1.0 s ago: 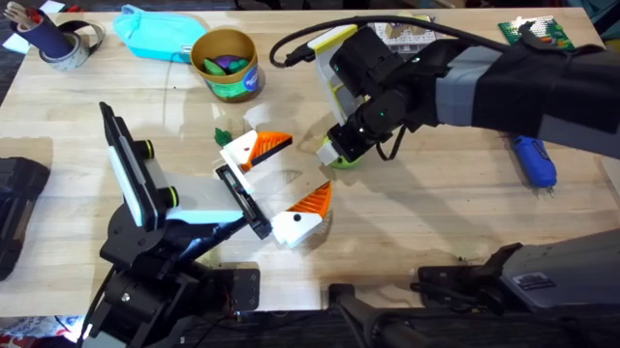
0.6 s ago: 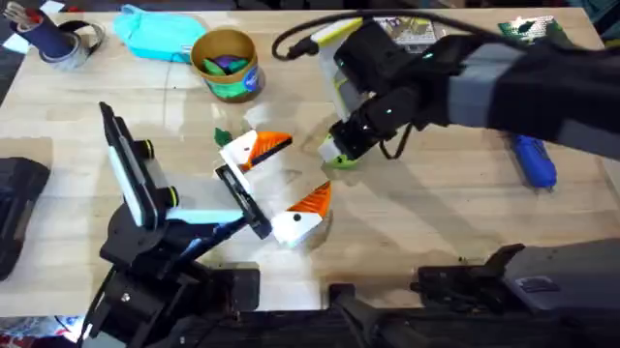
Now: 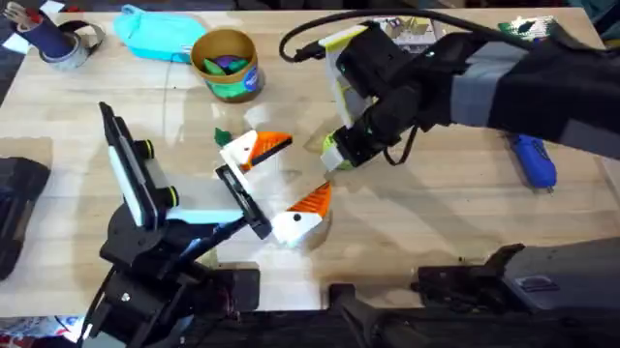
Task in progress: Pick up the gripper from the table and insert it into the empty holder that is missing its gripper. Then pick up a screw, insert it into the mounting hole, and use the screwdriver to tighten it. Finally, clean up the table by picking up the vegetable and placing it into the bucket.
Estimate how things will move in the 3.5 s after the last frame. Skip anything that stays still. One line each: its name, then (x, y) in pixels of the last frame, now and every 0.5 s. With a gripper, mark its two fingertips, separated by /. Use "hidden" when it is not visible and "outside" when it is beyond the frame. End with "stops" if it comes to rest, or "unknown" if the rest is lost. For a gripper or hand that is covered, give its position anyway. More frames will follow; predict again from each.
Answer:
robot's right gripper: (333, 163)/(347, 154) (333, 163)/(344, 156) (338, 161)/(338, 161) (344, 158)/(344, 158) (324, 99)/(324, 99) (254, 124)/(254, 124) (242, 140)/(242, 140) (244, 139)/(244, 139)

